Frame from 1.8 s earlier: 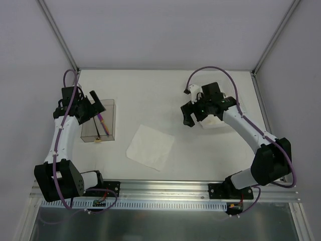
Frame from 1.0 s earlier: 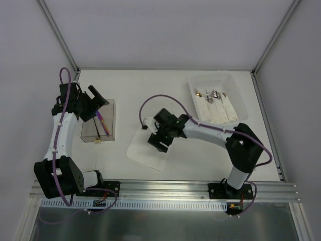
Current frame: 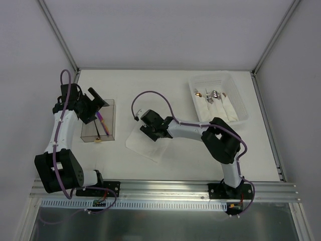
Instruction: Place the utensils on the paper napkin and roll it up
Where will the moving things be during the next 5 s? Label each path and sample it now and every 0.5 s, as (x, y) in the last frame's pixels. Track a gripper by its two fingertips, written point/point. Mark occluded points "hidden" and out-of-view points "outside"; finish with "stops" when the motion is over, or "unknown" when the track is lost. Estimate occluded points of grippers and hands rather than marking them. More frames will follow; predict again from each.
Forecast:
white paper napkin: (149, 140) (155, 129) stops
iridescent knife: (102, 121) (102, 121) (102, 121) (102, 121) (102, 121) (102, 121) (102, 119) (101, 118) (103, 113) (129, 111) (148, 117)
robot's left gripper: (96, 117)/(108, 104) (95, 120)/(107, 107) (90, 126)/(103, 114) (89, 121)/(96, 116) (94, 121)/(100, 118) (99, 124)/(105, 121) (102, 124)/(105, 123) (104, 122)/(105, 122) (100, 115)/(102, 114) (129, 104)/(131, 103) (148, 118)/(150, 118)
robot's right gripper: (153, 135)/(158, 130) (159, 124)/(164, 120) (158, 126)/(164, 120) (153, 114)/(163, 106) (176, 120)/(187, 116) (182, 117)/(193, 114) (184, 116)/(194, 113) (184, 116)/(194, 114) (184, 116)/(194, 114) (192, 117)/(202, 116) (189, 118)/(199, 117)

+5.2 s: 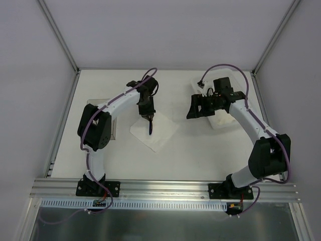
black spoon: hidden hidden (96, 123) (96, 123) (96, 123) (96, 123) (96, 123) (96, 123) (96, 122) (96, 115) (122, 104)
robot's left gripper: (150, 120)/(152, 119) (153, 123)/(155, 123) (154, 124)/(156, 124) (155, 123)/(156, 123) (152, 123)/(158, 122) (122, 107)/(131, 104) (95, 122)/(100, 120) (92, 124)/(96, 123) (94, 121)/(97, 120) (95, 116)/(95, 116) (126, 87)/(127, 87)

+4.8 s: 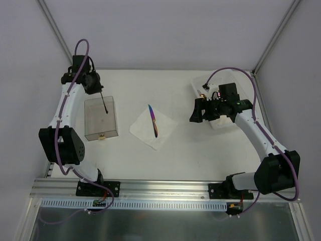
black spoon: (102, 97) (150, 112) (150, 116) (149, 119) stops
robot's left gripper: (101, 91)/(102, 91) (150, 108)/(150, 108) (151, 113)/(152, 113) (149, 118)/(149, 118) (149, 118)/(150, 118) (149, 119)/(150, 119) (145, 116)/(155, 114) (138, 111)/(143, 110) (137, 120)/(140, 119) (140, 122)/(143, 121) (140, 123)/(143, 122)
robot's right gripper: (190, 120)/(202, 117) (190, 120)/(202, 117) (190, 120)/(202, 118) (190, 120)/(202, 118) (190, 120)/(202, 118) (190, 121)/(202, 119) (190, 121)/(202, 119) (190, 122)/(196, 121) (171, 114)/(172, 114) (164, 115)/(164, 115) (160, 113)/(160, 113)

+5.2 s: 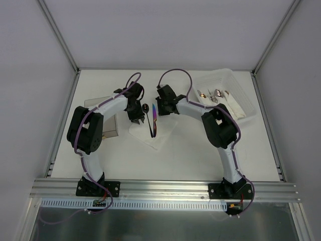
robot's left gripper: (140, 123)/(143, 122) (140, 124)/(143, 122) (139, 124)/(143, 122) (138, 124)/(142, 123) (136, 121)/(142, 120) (134, 114)/(141, 113) (132, 114)/(140, 111) (130, 112)/(139, 108) stops
robot's right gripper: (159, 114)/(160, 114) (158, 114)/(160, 114) (157, 115)/(160, 114) (155, 115)/(160, 114) (155, 116)/(161, 116) (165, 111)/(171, 109) (166, 146)/(169, 138) (158, 155)/(159, 145) (154, 154)/(153, 145) (153, 151)/(153, 151) (153, 147)/(153, 147)

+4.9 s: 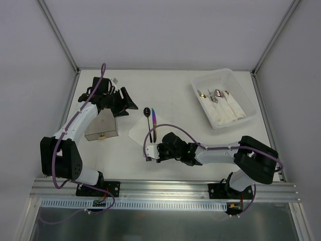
robot's left gripper: (129, 113)/(137, 108) (128, 118)/(137, 113) (133, 123)/(138, 121) (140, 129)/(144, 127) (147, 132)/(148, 132) (149, 136)/(150, 135) (149, 138)/(150, 138) stops
robot's right gripper: (154, 151)/(154, 151) (153, 136)/(153, 136) (154, 137)/(154, 137) (151, 131)/(151, 131) (153, 133)/(153, 133) (152, 130)/(152, 130) (152, 134)/(153, 131) (155, 123)/(156, 121) (159, 119)/(159, 119) (161, 126)/(161, 126) (160, 127)/(160, 127)

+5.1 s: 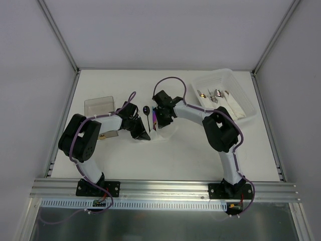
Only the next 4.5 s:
robot's right gripper: (159, 127)/(160, 127) (156, 128)/(161, 127) (155, 128)/(161, 127) (157, 128)/(160, 127) (157, 128)/(161, 127) (156, 128)/(161, 126) (156, 127)/(161, 126) (158, 128)/(159, 128) (155, 132)/(155, 132) (157, 134)/(157, 134)

